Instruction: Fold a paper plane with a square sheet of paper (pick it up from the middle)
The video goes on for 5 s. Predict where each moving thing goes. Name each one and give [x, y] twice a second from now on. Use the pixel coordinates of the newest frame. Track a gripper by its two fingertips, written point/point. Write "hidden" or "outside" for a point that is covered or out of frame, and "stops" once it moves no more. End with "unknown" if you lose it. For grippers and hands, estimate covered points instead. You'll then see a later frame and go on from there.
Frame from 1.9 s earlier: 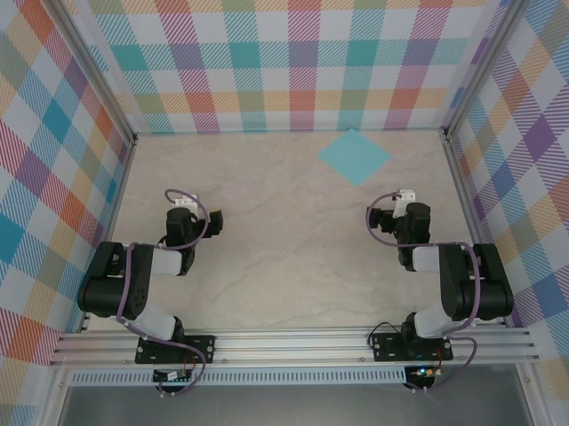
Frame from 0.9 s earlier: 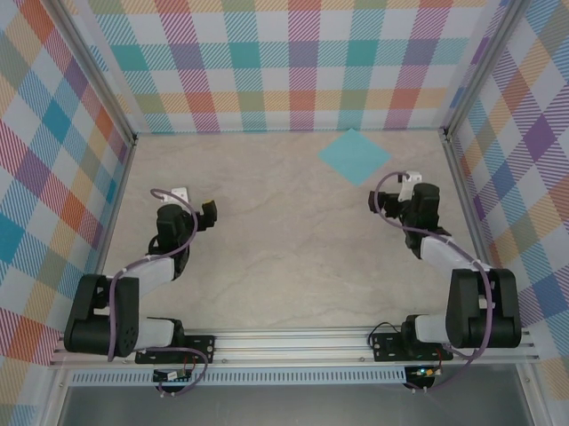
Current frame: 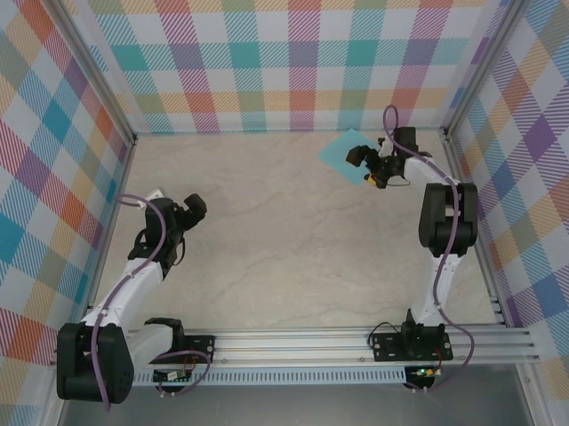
light blue square paper: [354, 157] [354, 157] [351, 164] [344, 180] [342, 187] [335, 205] [327, 224] [324, 232] [325, 238] [327, 245] [327, 244]
robot's left gripper: [170, 218]/[195, 200] [180, 218]/[204, 203] [188, 216]/[212, 202] [202, 221]/[225, 209] [219, 226]/[243, 217] [230, 227]/[255, 221] [231, 227]/[256, 220] [235, 227]/[259, 222] [240, 231]/[264, 227] [238, 236]/[262, 232] [235, 240]/[260, 234]
robot's right gripper: [346, 162]/[364, 177] [341, 155]/[357, 171] [337, 168]/[356, 183] [325, 193]/[345, 208] [332, 157]/[353, 171] [342, 168]/[362, 181] [340, 197]/[359, 215] [328, 211]/[349, 224] [335, 222]/[356, 233] [334, 248]/[354, 265] [316, 255]/[336, 262]

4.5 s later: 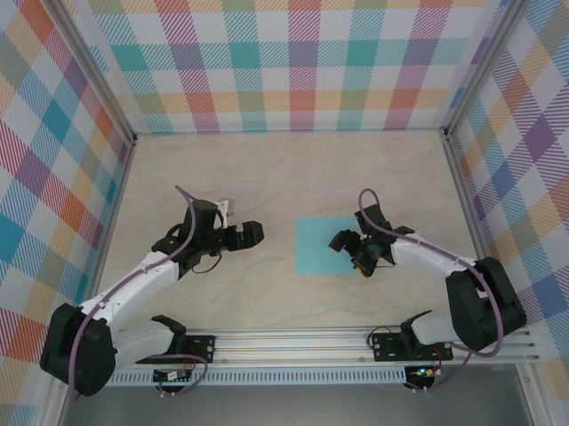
light blue square paper: [327, 245] [327, 244] [327, 243] [327, 243] [327, 243] [327, 243] [327, 243] [327, 243] [326, 244] [300, 228] [299, 236]
robot's left gripper: [238, 236]/[262, 232] [235, 240]/[260, 234] [233, 240]/[259, 234] [233, 240]/[259, 234] [228, 231]/[254, 224] [231, 236]/[257, 228] stops
robot's right gripper: [335, 248]/[354, 265] [316, 255]/[337, 262] [306, 258]/[327, 265] [312, 231]/[343, 233] [313, 238]/[343, 241] [313, 242]/[342, 244] [314, 242]/[341, 244] [316, 242]/[339, 244] [320, 242]/[331, 243] [295, 224]/[303, 227] [298, 233]/[307, 238]

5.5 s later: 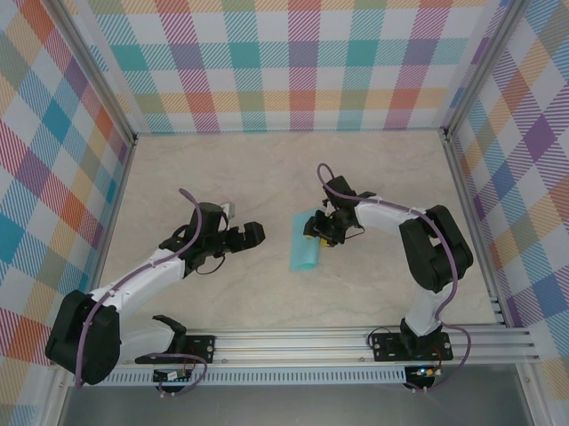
robot's left gripper: [238, 241]/[263, 234] [238, 239]/[263, 232] [239, 240]/[263, 233] [240, 239]/[264, 232] [242, 239]/[266, 232] [242, 240]/[266, 233] [242, 239]/[267, 233] [243, 240]/[267, 233] [244, 239]/[267, 233] [251, 236]/[265, 232] [255, 235]/[266, 232]
robot's right gripper: [306, 236]/[317, 241] [295, 228]/[304, 235] [296, 227]/[311, 236] [307, 231]/[322, 237] stops

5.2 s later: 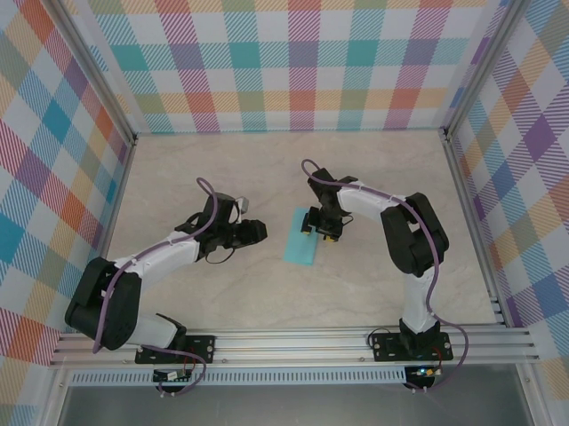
robot's left gripper: [257, 236]/[267, 233] [262, 237]/[270, 234] [269, 233]/[274, 231] [265, 230]/[270, 228] [259, 224]/[265, 222] [259, 224]/[265, 222] [259, 224]/[265, 222] [259, 224]/[266, 223] [260, 225]/[266, 223] [261, 226]/[268, 224] [271, 229]/[275, 228]

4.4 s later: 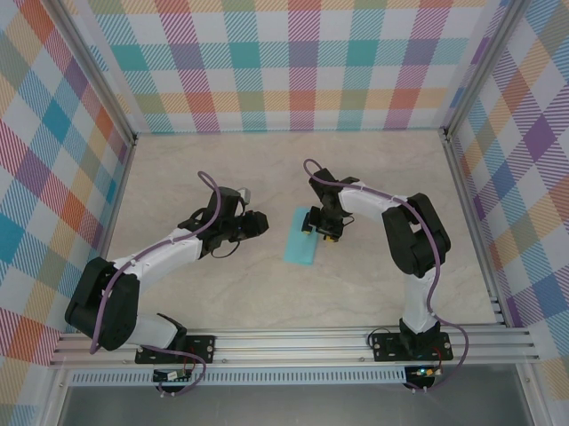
robot's left gripper: [260, 225]/[267, 223] [266, 231]/[272, 229] [281, 230]/[284, 229] [278, 230]/[281, 229] [277, 230]/[280, 229] [277, 230]/[281, 229] [287, 231]/[287, 231] [294, 229]/[295, 229] stops

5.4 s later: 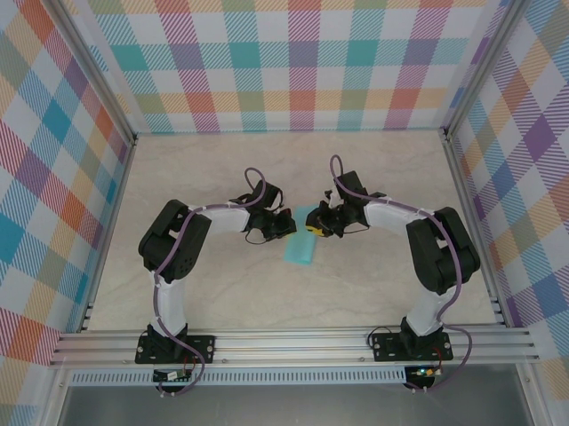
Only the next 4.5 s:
robot's right gripper: [306, 226]/[309, 229] [311, 236]/[314, 239] [312, 239]/[314, 241] [309, 234]/[311, 235] [311, 244]/[312, 246] [307, 245]/[309, 247] [309, 253]/[311, 254] [308, 260]/[309, 261] [307, 258]/[309, 259] [308, 265]/[309, 265]

